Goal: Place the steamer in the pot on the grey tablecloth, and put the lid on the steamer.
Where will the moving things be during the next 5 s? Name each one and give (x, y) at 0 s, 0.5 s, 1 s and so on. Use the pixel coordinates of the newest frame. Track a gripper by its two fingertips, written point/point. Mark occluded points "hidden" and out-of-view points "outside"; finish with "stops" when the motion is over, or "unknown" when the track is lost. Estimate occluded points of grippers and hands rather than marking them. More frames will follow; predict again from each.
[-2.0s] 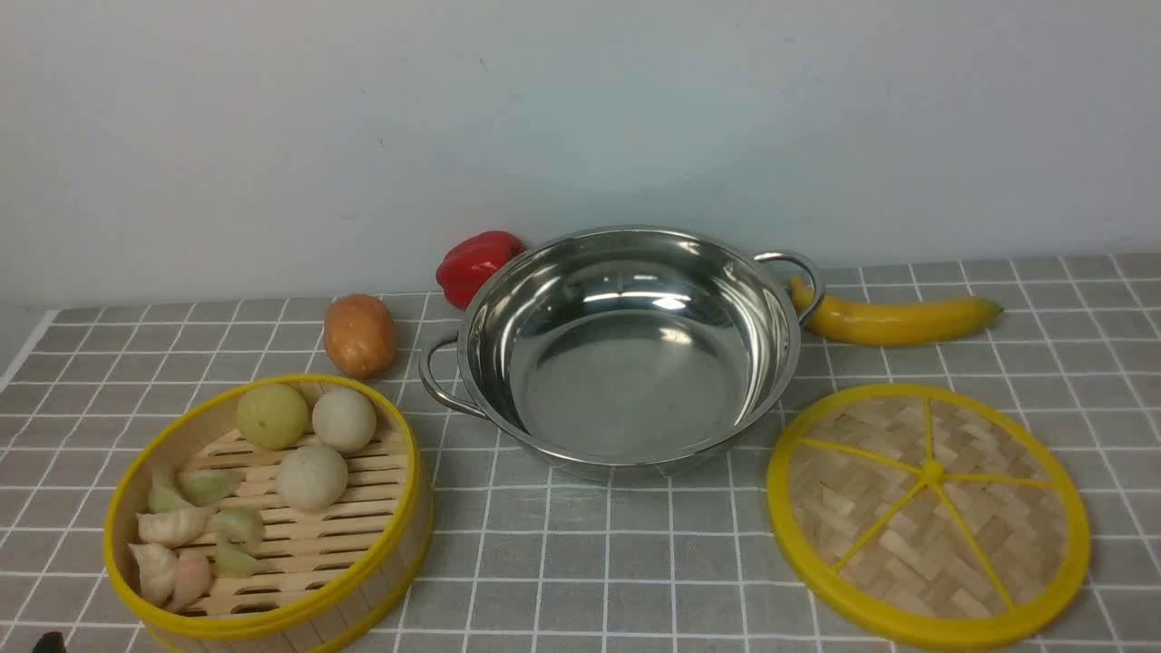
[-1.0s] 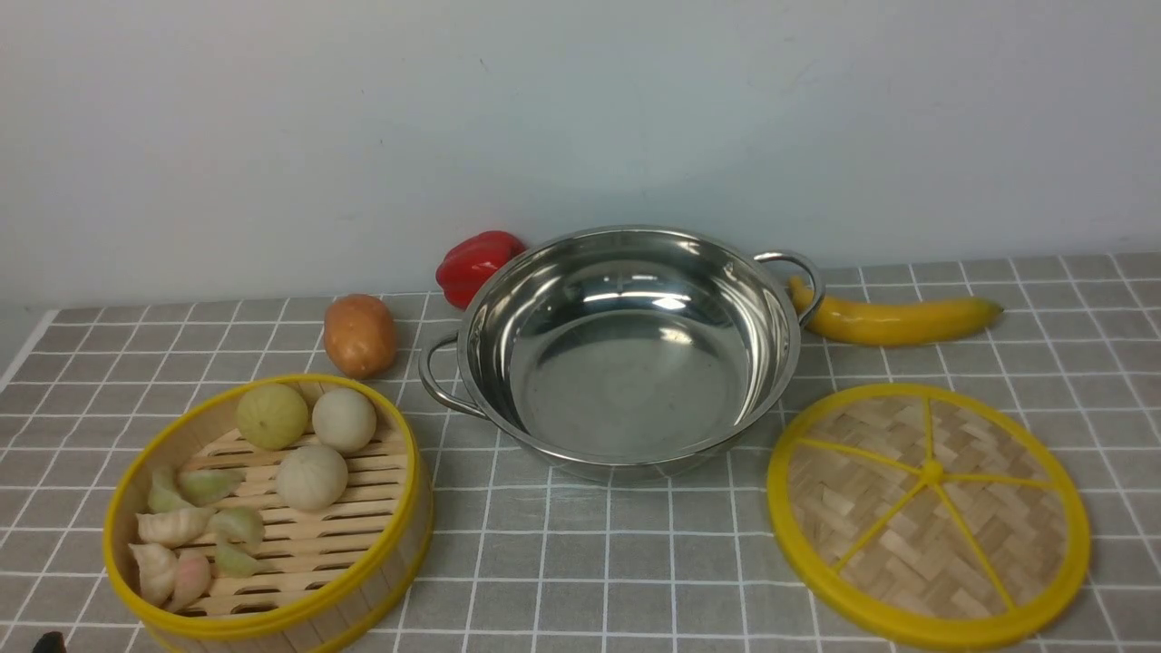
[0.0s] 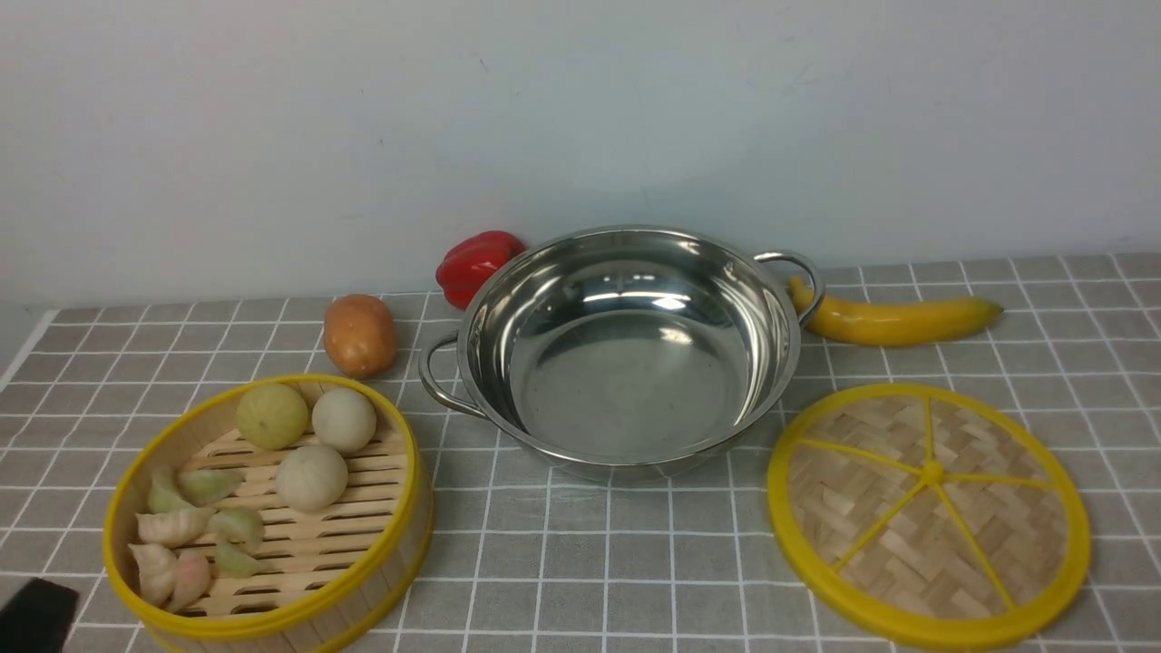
bamboo steamer basket with food: (269, 517) (269, 517) (269, 517) (269, 517) (269, 517) (267, 519) (265, 521) (241, 518) (235, 449) (320, 357) (459, 352)
robot's left gripper: (47, 619)/(62, 597) outside outside (43, 515)/(83, 502) (57, 497)/(97, 490) (78, 523)/(116, 514) (110, 541)/(126, 536) (106, 534)/(117, 532) (34, 450)/(46, 448) (262, 230)/(273, 230) (505, 241)/(513, 243)

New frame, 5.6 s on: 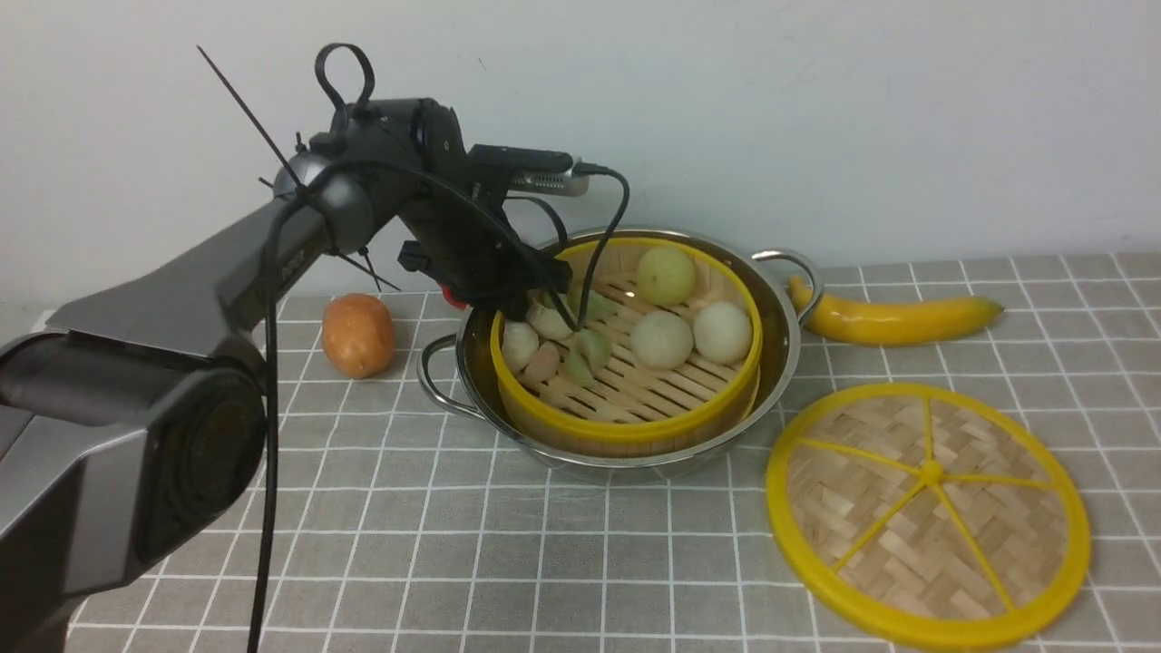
yellow-rimmed woven bamboo lid: (929, 515) (929, 515) (929, 515) (929, 515) (929, 515) (929, 515) (929, 515) (946, 512) (927, 414) (746, 287) (635, 309)
robot's left gripper: (516, 310)/(524, 312) (516, 311)/(538, 315) (474, 245)/(509, 253) (367, 1)/(367, 1) outside outside (54, 408)/(54, 408) (55, 409)/(56, 410) (56, 410)/(56, 410) (46, 408)/(47, 408) (46, 412)/(46, 412)
robot's right gripper: outside outside outside (1056, 411)/(1087, 412) (959, 391)/(989, 384) (926, 477)/(962, 467) (912, 451)/(947, 441) (920, 473)/(940, 467) (956, 312)/(978, 305) (705, 240)/(725, 234) (627, 263)/(645, 257)

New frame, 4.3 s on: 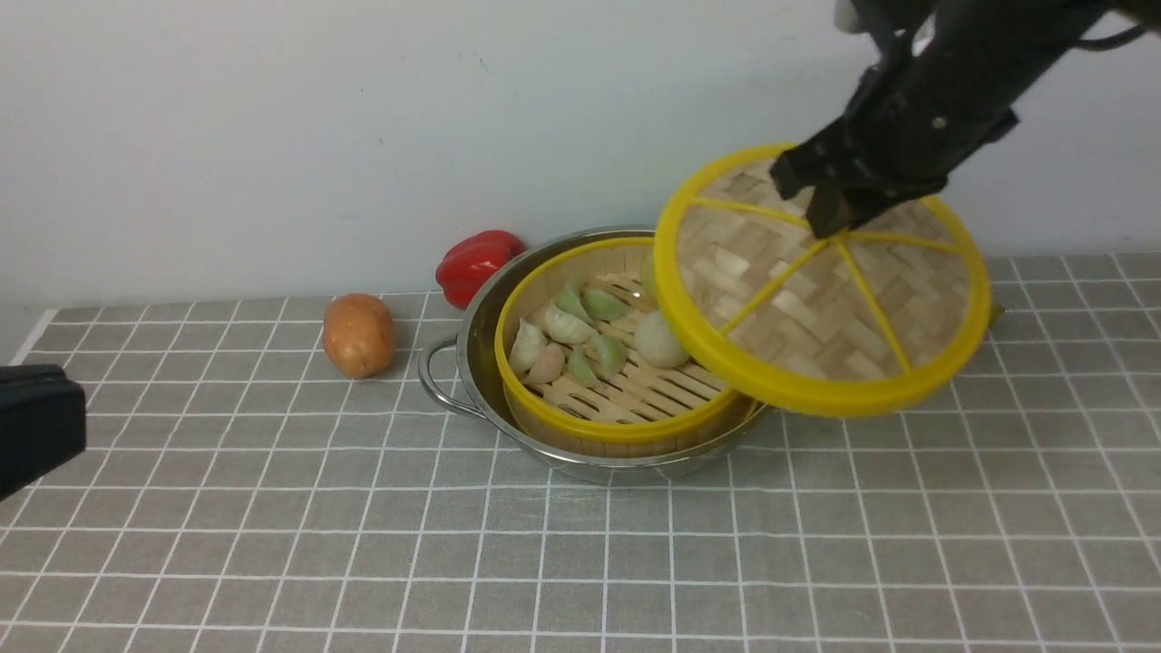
yellow-rimmed woven bamboo lid: (822, 279) (631, 299) (640, 325) (633, 328) stops
robot's left gripper: (53, 409)/(54, 409) (47, 412)/(47, 412) (46, 412)/(46, 412) (46, 412)/(46, 412) (46, 414)/(47, 414) (49, 422)/(49, 422) (50, 427)/(51, 428) (55, 453)/(58, 457) outside (23, 368)/(29, 371) (144, 474)/(148, 475)
robot's right gripper: (822, 224)/(843, 219) (630, 249)/(648, 243) (632, 276)/(649, 269) (621, 278)/(638, 271) (616, 273)/(632, 265) (610, 281)/(626, 273) (607, 284)/(623, 276) (592, 293)/(634, 273) (635, 98)/(701, 77) outside outside

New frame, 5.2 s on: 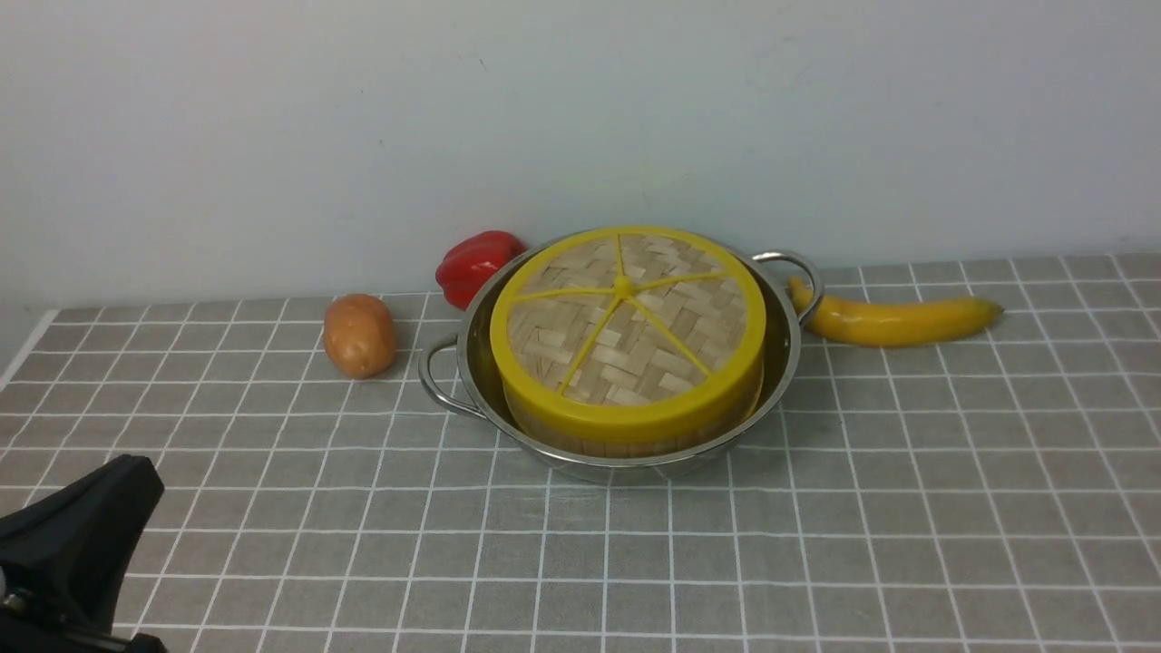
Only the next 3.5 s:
robot's left gripper: (150, 479)/(155, 480) (146, 478)/(152, 479) (144, 477)/(154, 479) (141, 477)/(157, 480) (139, 477)/(160, 480) (36, 560)/(66, 563) (29, 622)/(64, 625) (26, 622)/(66, 625)

